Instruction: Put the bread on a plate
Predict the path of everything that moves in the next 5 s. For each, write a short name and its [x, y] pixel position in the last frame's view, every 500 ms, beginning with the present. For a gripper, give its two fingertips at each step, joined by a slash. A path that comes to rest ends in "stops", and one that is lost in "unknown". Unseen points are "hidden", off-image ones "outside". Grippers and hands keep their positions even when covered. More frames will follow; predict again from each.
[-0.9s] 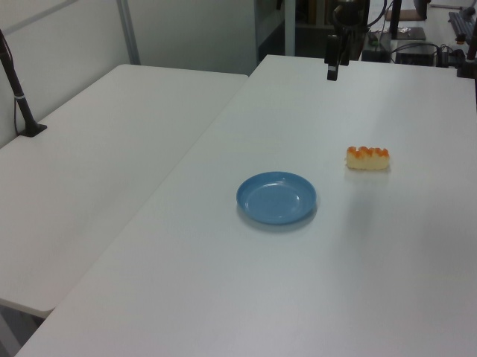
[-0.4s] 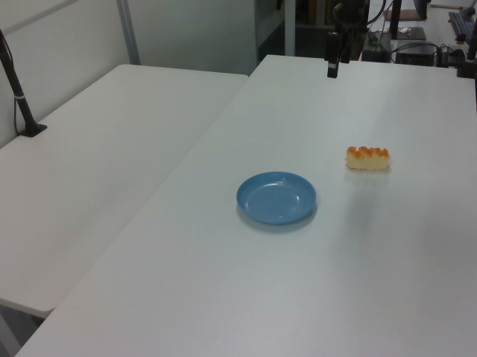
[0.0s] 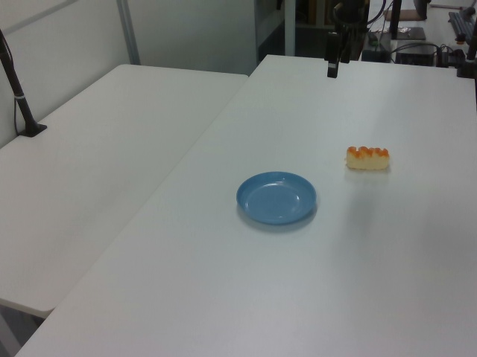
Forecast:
gripper: [344, 63]/[332, 77] [344, 63]/[332, 77] [344, 63]/[332, 77] [344, 63]/[332, 77] [344, 64]/[334, 78] [354, 71]/[347, 85] [360, 96]/[356, 113] [366, 113]/[364, 131] [366, 131]/[366, 151] [367, 140]/[367, 160] [368, 148]/[369, 167]

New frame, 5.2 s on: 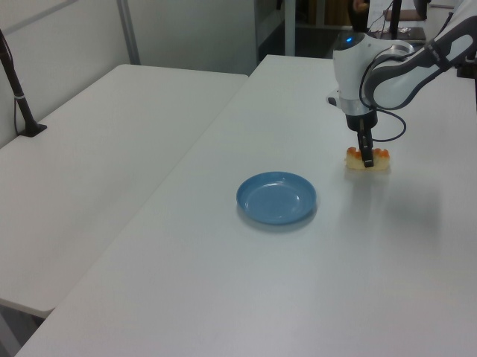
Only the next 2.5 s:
bread roll: [367, 159] [348, 138] [300, 139] [281, 175] [278, 191] [277, 191]
gripper: [368, 155]/[369, 166] [350, 136]/[350, 145] [302, 129]/[299, 138] [284, 171]/[280, 181] [285, 172]/[274, 192] [291, 124]/[278, 141]

